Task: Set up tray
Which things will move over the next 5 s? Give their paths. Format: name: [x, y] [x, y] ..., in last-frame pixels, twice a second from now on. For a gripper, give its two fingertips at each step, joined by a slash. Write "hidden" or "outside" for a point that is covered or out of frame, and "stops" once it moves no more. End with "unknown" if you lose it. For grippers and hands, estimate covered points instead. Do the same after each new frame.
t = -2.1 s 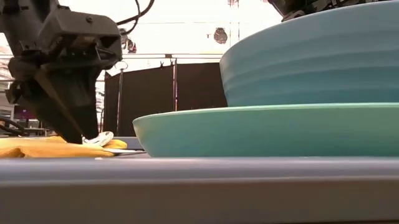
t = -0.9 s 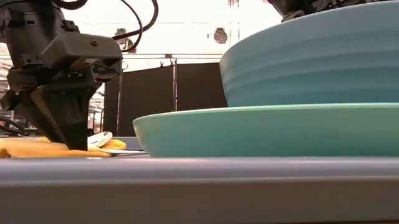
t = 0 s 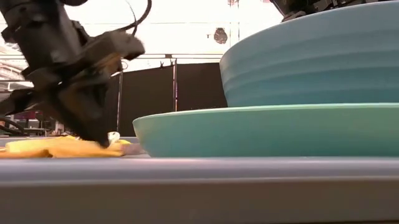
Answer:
yellow-handled knife: [74, 147] [78, 150] [78, 150] [78, 150] [78, 150] [81, 151] [71, 140] [60, 129] [62, 135] [64, 148] [76, 146]
metal fork: hidden [61, 143] [61, 144] [61, 144] [61, 144] [62, 144] [60, 145] [57, 145] [54, 145] [50, 145] [50, 144]
metal spoon: [91, 143] [90, 144] [90, 144] [90, 144] [90, 144] [91, 144] [89, 144] [87, 145] [84, 144] stops
robot's left gripper: [99, 148]/[103, 147] [114, 132]/[114, 132] [115, 136]/[131, 127] [101, 147]/[120, 139] [101, 161]/[115, 156] [106, 157]/[111, 155] [112, 147]/[118, 145] [111, 127]/[117, 123] [92, 144]/[100, 139] [87, 149]/[94, 146] [94, 150]/[132, 127]
robot's right gripper: [246, 66]/[246, 66] [245, 66]/[245, 66] [243, 62]/[243, 62] [245, 65]/[245, 65] [245, 66]/[245, 66] [246, 66]/[246, 66] [244, 64]/[244, 64] [238, 62]/[238, 62] [235, 58]/[235, 58] [237, 61]/[237, 61] [238, 64]/[238, 64]

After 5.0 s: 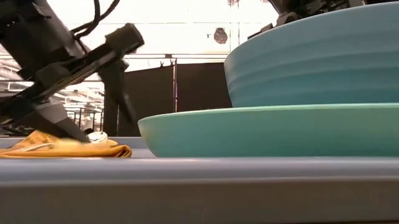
yellow-handled knife: [76, 146] [107, 146] [113, 146] [113, 146] [113, 146] [113, 146] [113, 146] [113, 146] [113, 146] [103, 146] [91, 147]
robot's left gripper: [94, 150]/[132, 127] [133, 56]/[154, 21] outside [148, 1]/outside [164, 19]/outside [159, 46]/[178, 19] [158, 57]/[176, 24] [96, 100]/[129, 68] [96, 125]/[134, 109] [119, 139]/[147, 125] [80, 156]/[110, 148]
robot's right gripper: [238, 64]/[238, 64] [239, 43]/[239, 43] [245, 44]/[245, 44] [246, 49]/[246, 49] [252, 62]/[252, 62] [264, 34]/[264, 34] [286, 21]/[286, 21] [288, 23]/[288, 23] [302, 30]/[302, 30] stops

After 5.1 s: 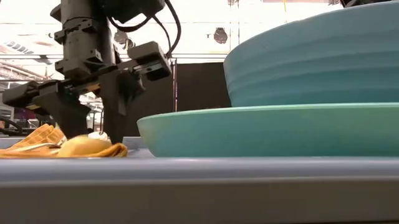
yellow-handled knife: [89, 147] [88, 147] [88, 148] [91, 145] [101, 131] [105, 125] [97, 132] [96, 138] [100, 141] [102, 147] [102, 147]
robot's left gripper: [78, 155]/[109, 146] [75, 155]/[98, 150] [86, 154]/[96, 151] [94, 149]/[104, 146] [103, 136]/[113, 132] [94, 129]/[105, 124] [103, 134]/[113, 129] [96, 139]/[106, 136] [96, 140]/[106, 137] [91, 142]/[128, 127] [45, 129]/[78, 106]
robot's right gripper: [302, 31]/[302, 31] [302, 31]/[302, 31] [302, 31]/[302, 31] [301, 26]/[301, 26] [300, 17]/[300, 17] [300, 21]/[300, 21] [304, 41]/[304, 41] [304, 42]/[304, 42] stops

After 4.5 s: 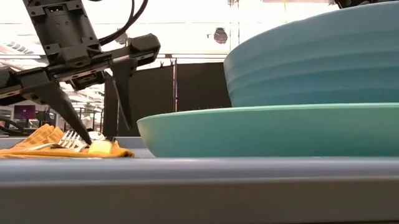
yellow-handled knife: [102, 147] [102, 147] [102, 147] [102, 147] [101, 147] [101, 147] [101, 147] [89, 147] [81, 147] [81, 147] hidden
orange cloth napkin: [64, 146] [64, 146] [64, 146] [64, 146] [64, 146] [64, 146] [64, 146] [55, 146] [50, 146] stops
metal fork: [52, 143] [52, 143] [52, 143] [52, 143] [52, 143] [52, 143] [52, 143] [47, 143] [44, 143] stops
metal spoon: [89, 142] [89, 142] [89, 142] [89, 142] [88, 142] [88, 142] [88, 142] [83, 141] [79, 141] [79, 141] hidden
green plate: [324, 131] [324, 131] [324, 131] [324, 131] [323, 131] [322, 131] [321, 131] [304, 129] [287, 129] [276, 129] [211, 131]
blue ribbed bowl: [353, 76] [353, 76] [353, 76] [353, 76] [353, 76] [352, 76] [351, 76] [337, 73] [320, 71] [310, 71] [238, 80]
robot's left gripper: [91, 142]/[128, 127] [45, 129]/[78, 106] [100, 5]/outside [156, 20]/outside [184, 27]/outside [183, 16]/outside [153, 35]/outside [120, 34]/[120, 31] [67, 62]/[66, 61] [61, 71]/[60, 70] [71, 79]/[71, 77]
robot's right gripper: [304, 42]/[304, 42] [305, 44]/[305, 44] [306, 39]/[306, 39] [284, 62]/[284, 62] [330, 62]/[330, 62] [396, 98]/[396, 98] outside outside outside outside [358, 146]/[358, 146]

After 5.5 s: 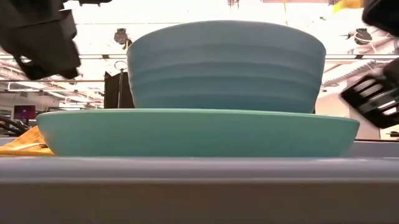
orange cloth napkin: [47, 146] [47, 146] [47, 146] [47, 146] [34, 149] [20, 153] [9, 156] stops
blue ribbed bowl: [226, 85] [226, 85] [226, 85] [226, 85] [233, 80] [239, 75] [245, 71] stops
gray-blue tray: [199, 173] [199, 173] [199, 173] [199, 173] [200, 179] [201, 185] [202, 190] stops
robot's left gripper: [75, 70]/[74, 66] outside outside [2, 159]/outside outside outside outside outside outside outside outside

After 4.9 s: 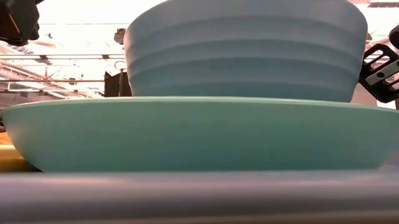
blue ribbed bowl: [245, 71] [245, 71] [245, 71] [222, 73] [194, 77] [186, 78] stops
robot's left gripper: outside outside outside outside outside outside outside outside [153, 2]/outside [118, 39]/[103, 20] [114, 58]/[101, 47]
robot's right gripper: outside outside [349, 94]/[349, 94] [338, 83]/[338, 83] [285, 81]/[285, 81] [305, 39]/[305, 39] outside outside [331, 11]/[331, 11] [322, 46]/[322, 46] [314, 79]/[314, 79]

